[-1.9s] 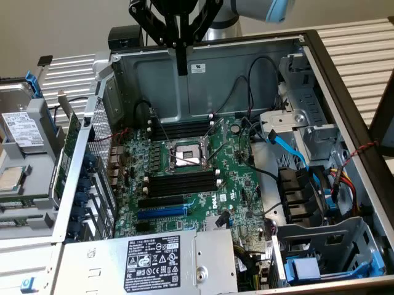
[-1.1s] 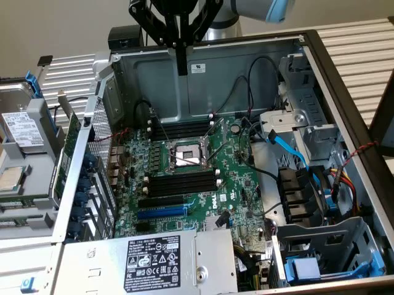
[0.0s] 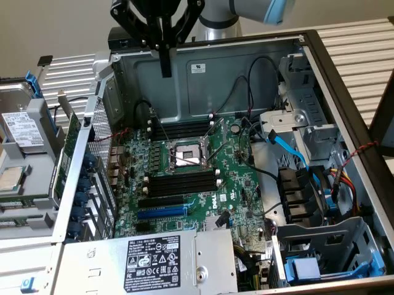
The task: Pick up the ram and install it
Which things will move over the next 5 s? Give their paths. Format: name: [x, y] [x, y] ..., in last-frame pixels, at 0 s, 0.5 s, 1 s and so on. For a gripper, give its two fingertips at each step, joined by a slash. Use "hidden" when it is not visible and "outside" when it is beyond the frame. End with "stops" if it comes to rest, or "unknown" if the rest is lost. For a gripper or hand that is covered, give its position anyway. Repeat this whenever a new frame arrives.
black two-finger gripper: [164, 77]/[169, 77] [150, 79]/[155, 79] [136, 81]/[141, 80] [122, 83]/[127, 82] [107, 84]/[111, 84] [91, 86]/[96, 85] [76, 87]/[81, 87] [60, 89]/[66, 88] [45, 91]/[51, 90] [30, 92]/[36, 92] [15, 95]/[20, 94]

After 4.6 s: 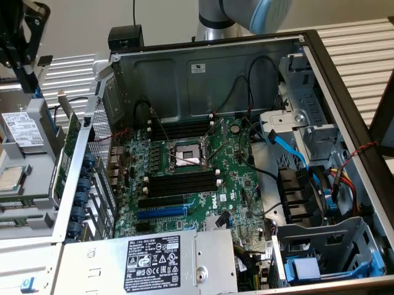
black two-finger gripper: [27, 93]/[33, 92] [12, 95]/[17, 94] outside outside outside outside outside outside outside outside outside

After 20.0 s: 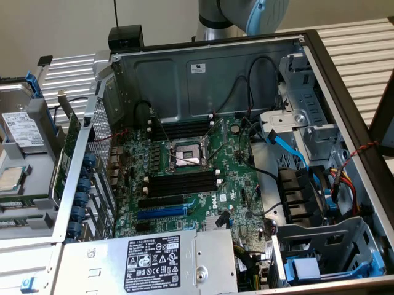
black two-finger gripper: outside outside outside outside outside outside outside outside [1, 165]/[2, 162] [2, 171]/[3, 167] [4, 175]/[5, 171]

